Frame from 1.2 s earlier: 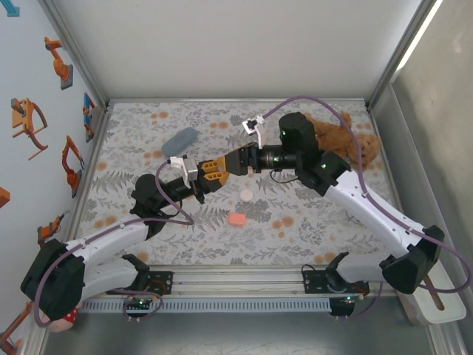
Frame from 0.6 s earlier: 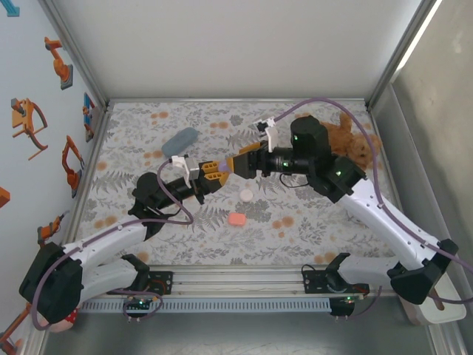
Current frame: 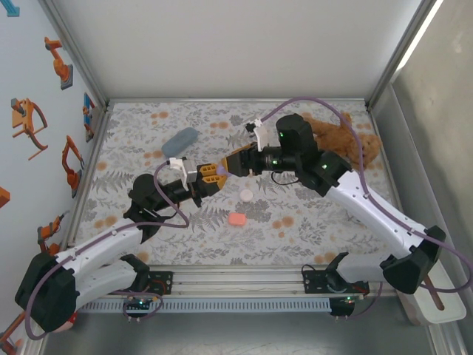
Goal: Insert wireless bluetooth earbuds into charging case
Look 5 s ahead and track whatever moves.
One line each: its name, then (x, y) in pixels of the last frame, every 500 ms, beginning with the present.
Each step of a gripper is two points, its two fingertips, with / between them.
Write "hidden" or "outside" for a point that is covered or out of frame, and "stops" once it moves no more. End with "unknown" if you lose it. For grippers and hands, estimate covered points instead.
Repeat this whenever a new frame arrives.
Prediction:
purple round charging case: (222, 169) (221, 170) (221, 171) (221, 172) (218, 178) (215, 186) (211, 194) (218, 201) (220, 203) stops
robot's left gripper: (225, 171)/(226, 176) (223, 171)/(224, 176) (222, 172)/(224, 176) (223, 174)/(225, 178) (212, 188)/(214, 192) (199, 199)/(202, 200) (211, 197)/(214, 197) (218, 204)/(221, 204) (218, 206)/(223, 204) (203, 191)/(214, 188) (143, 162)/(165, 157)
robot's right gripper: (221, 160)/(230, 155) (218, 158)/(227, 153) (218, 160)/(228, 155) (220, 162)/(231, 156) (244, 152)/(261, 145) (253, 152)/(271, 148) (256, 154)/(274, 150) (259, 156)/(277, 152) (261, 155)/(279, 152) (278, 149)/(297, 147) (319, 160)/(347, 163)

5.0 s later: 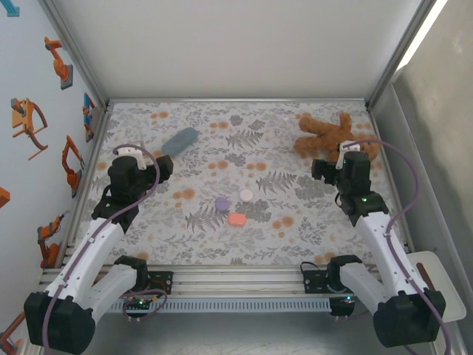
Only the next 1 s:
robot's left gripper: (143, 162)/(166, 157) (122, 170)/(149, 163) (127, 169)/(153, 165)
robot's right gripper: (319, 159)/(347, 163) (314, 171)/(340, 172) (315, 167)/(339, 169)

